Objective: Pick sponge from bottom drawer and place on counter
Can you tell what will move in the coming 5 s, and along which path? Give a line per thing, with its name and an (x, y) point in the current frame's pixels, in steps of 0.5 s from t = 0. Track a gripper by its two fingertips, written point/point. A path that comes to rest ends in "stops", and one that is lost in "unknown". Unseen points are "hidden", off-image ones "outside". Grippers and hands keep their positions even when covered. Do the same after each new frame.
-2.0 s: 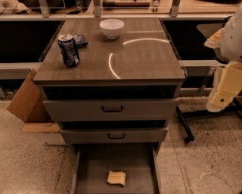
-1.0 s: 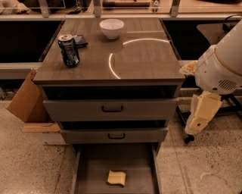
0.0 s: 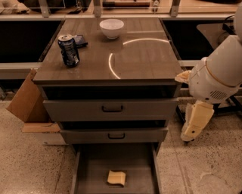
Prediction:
robot gripper: (175, 79)/(185, 139) (169, 84)/(178, 142) (157, 95)/(166, 147) (150, 106)/(158, 152) (147, 108)/(155, 154) (139, 120)/(146, 165) (136, 124)/(142, 169) (135, 130)/(142, 173) (133, 136)/(143, 176) (133, 142)/(142, 180) (131, 147)/(140, 183)

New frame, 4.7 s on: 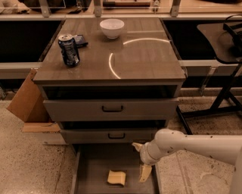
robot gripper: (132, 144)/(141, 181) (131, 148)/(139, 184) (128, 151)/(136, 186) (125, 154)/(132, 188) (123, 156)/(128, 189) (121, 156)/(125, 188) (119, 157)/(122, 189) (118, 160)/(120, 190) (115, 165)/(117, 189) (114, 169)/(115, 186) (114, 168)/(117, 182)

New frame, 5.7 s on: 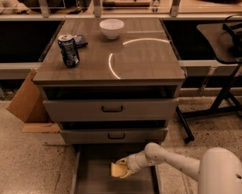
yellow sponge: (120, 170) (121, 171) (122, 172) (124, 173) (126, 174) (132, 168) (139, 162) (146, 156) (149, 152) (153, 149) (159, 143)
robot gripper: (116, 163)/(121, 177) (117, 163)/(122, 179) (118, 164)/(124, 180) (120, 165)/(126, 181) (121, 165)/(128, 181) (127, 159)/(135, 176) (133, 153)/(143, 170) (140, 146)/(151, 163) (143, 143)/(154, 160) (146, 139)/(159, 156) (151, 133)/(165, 151)

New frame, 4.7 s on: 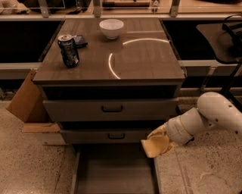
yellow sponge: (155, 146) (160, 141) (164, 131) (175, 113) (178, 107) (173, 98) (167, 85) (158, 76) (157, 72) (156, 66) (154, 58)
robot gripper: (148, 137)/(162, 154) (152, 131)/(167, 149) (156, 121)/(171, 140) (167, 102)/(178, 123) (170, 96)/(180, 118) (166, 86)/(176, 109) (160, 73)/(169, 97) (151, 63)/(159, 89) (150, 60)/(157, 85) (150, 54)/(156, 79) (149, 47)/(154, 70)

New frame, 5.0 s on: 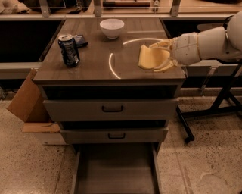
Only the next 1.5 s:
yellow sponge: (154, 58) (151, 53) (148, 52) (147, 51)
robot gripper: (149, 47)/(154, 70) (147, 42)/(150, 64) (144, 41)/(146, 61) (143, 41)/(145, 60)

